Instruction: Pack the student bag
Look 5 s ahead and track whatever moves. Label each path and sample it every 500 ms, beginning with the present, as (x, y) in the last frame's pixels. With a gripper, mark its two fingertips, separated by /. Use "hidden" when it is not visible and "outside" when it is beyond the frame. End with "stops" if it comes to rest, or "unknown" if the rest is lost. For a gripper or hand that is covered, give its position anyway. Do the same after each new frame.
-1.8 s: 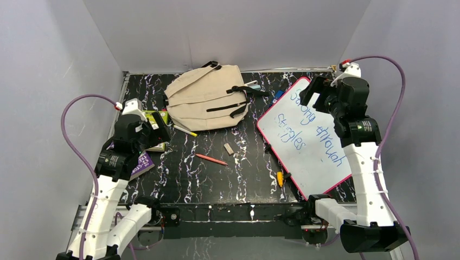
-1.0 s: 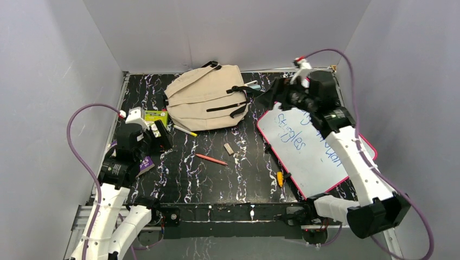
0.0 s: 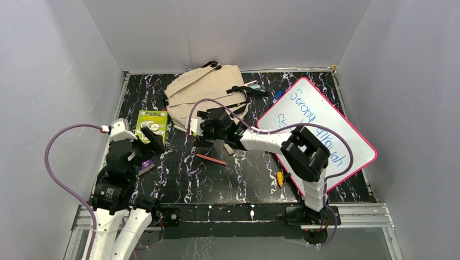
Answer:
beige backpack: (208, 98) (208, 98) (208, 98) (208, 91) (208, 83) (208, 75) (200, 68) (205, 78) (218, 106) (220, 114) (216, 118)
robot's left gripper: (141, 143)/(160, 136) (142, 143)/(160, 136) (142, 143)/(161, 136) (142, 144)/(161, 136) (142, 144)/(161, 136) (133, 131)/(153, 123) (123, 118)/(146, 111) (135, 88)/(160, 96) (163, 98)/(180, 117) (184, 120)/(186, 123) (181, 108)/(182, 109)
robot's right gripper: (199, 139)/(202, 119) (203, 137)/(201, 119) (205, 127)/(202, 112) (203, 122)/(202, 116) (203, 101)/(203, 101) (206, 70)/(206, 69) (207, 49)/(207, 49) (235, 50)/(235, 50) (241, 81)/(242, 80) (238, 83)/(238, 83) (243, 92)/(249, 86)

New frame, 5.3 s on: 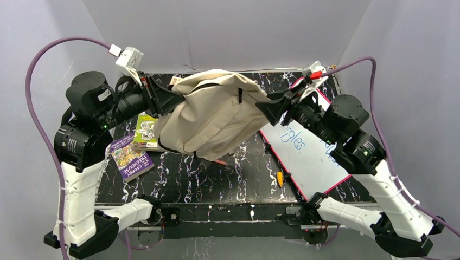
beige backpack: (211, 114) (201, 103) (203, 106) (203, 109) (204, 110) (206, 111) (207, 113) (208, 112) (209, 112) (210, 114) (210, 116)
robot's left gripper: (182, 95)/(183, 96) (182, 87)/(183, 87) (182, 88)/(184, 89) (184, 91)/(185, 91) (186, 92)/(187, 92) (189, 93)/(190, 93) (189, 96)/(190, 96) (189, 100)/(190, 100) stops
robot's right gripper: (255, 102)/(266, 94) (253, 129)/(269, 127) (257, 149)/(278, 150) (244, 137)/(264, 135) (227, 97)/(239, 102) (233, 89)/(240, 96) (228, 90)/(233, 95) (230, 88)/(234, 91) (231, 90)/(235, 94) (235, 96)/(241, 100) (234, 94)/(239, 98)

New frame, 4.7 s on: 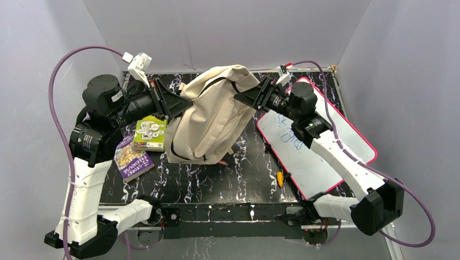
beige backpack: (210, 115) (210, 116) (211, 118) (211, 119) (211, 119) (212, 120) (216, 118) (217, 101) (221, 92) (227, 97) (228, 102)
robot's left gripper: (191, 102)/(192, 102) (192, 104)/(193, 104) (192, 104)/(193, 105) (192, 104)/(193, 105) (193, 105)/(194, 105) (194, 106)/(195, 106) (196, 103)/(197, 103) (198, 85)/(199, 85) (202, 68)/(203, 69) (206, 81)/(212, 83) (206, 77)/(217, 82)
robot's right gripper: (235, 95)/(241, 99) (234, 93)/(239, 96) (234, 93)/(238, 94) (235, 92)/(237, 94) (233, 92)/(235, 94) (234, 92)/(234, 92) (235, 89)/(235, 89) (228, 68)/(228, 68) (224, 58)/(224, 58) (229, 85)/(229, 85) (231, 85)/(231, 85)

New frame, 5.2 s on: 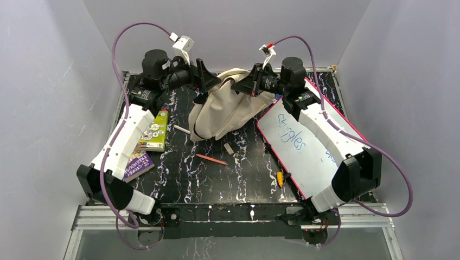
robot's left gripper: (209, 75)/(220, 80) (218, 81)/(218, 81) (218, 76)/(218, 76) (217, 71)/(218, 71) (217, 71)/(217, 71) (216, 78)/(216, 78) (218, 87)/(218, 87) (218, 85)/(218, 86) (192, 57)/(205, 63) (196, 75)/(205, 79) (206, 91)/(211, 91)
robot's right gripper: (231, 87)/(231, 87) (232, 88)/(232, 88) (236, 76)/(236, 76) (220, 73)/(220, 73) (210, 79)/(212, 78) (244, 94)/(259, 82) (245, 106)/(259, 88) (242, 101)/(243, 100) (241, 85)/(241, 85) (241, 78)/(241, 78) (239, 78)/(239, 78)

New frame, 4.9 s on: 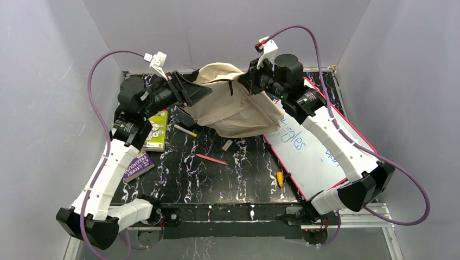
beige backpack: (231, 101) (231, 101) (230, 101) (229, 101) (229, 101) (231, 102) (233, 103) (235, 103) (236, 106) (225, 88) (220, 88)
robot's left gripper: (205, 89)/(211, 90) (225, 101)/(231, 101) (228, 92)/(236, 92) (233, 90)/(236, 90) (235, 87)/(236, 87) (228, 81)/(228, 81) (214, 86)/(214, 86) (195, 94)/(195, 94) (184, 103)/(184, 103) (177, 61)/(177, 61) (189, 73)/(189, 73)
robot's right gripper: (239, 78)/(239, 78) (238, 78)/(238, 78) (236, 78)/(236, 78) (237, 80)/(237, 80) (237, 80)/(237, 80) (240, 80)/(240, 80) (243, 79)/(243, 79) (254, 75)/(254, 75) (260, 78)/(260, 78) (255, 63)/(255, 63) (243, 79)/(251, 77)

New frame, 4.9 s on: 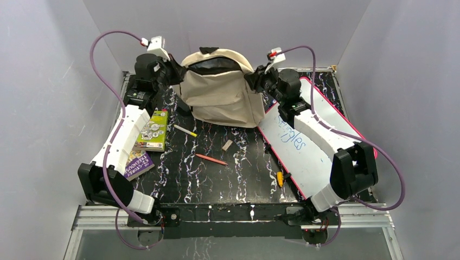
beige backpack: (220, 88) (222, 90) (223, 91) (222, 93) (222, 95) (221, 96) (220, 97) (220, 98) (219, 101) (215, 124) (214, 129)
robot's left gripper: (186, 69)/(186, 69) (192, 76)/(192, 76) (193, 78)/(193, 78) (193, 79)/(193, 79) (192, 82)/(192, 82) (183, 86)/(183, 86) (172, 101)/(172, 101) (177, 109)/(177, 109) stops
robot's right gripper: (244, 75)/(249, 74) (248, 72)/(264, 64) (231, 65)/(245, 48) (223, 71)/(232, 52) (221, 72)/(228, 60) (227, 69)/(227, 69) (229, 71)/(229, 71) (231, 69)/(232, 69) (238, 64)/(248, 50) (194, 103)/(197, 79) (179, 112)/(188, 90)

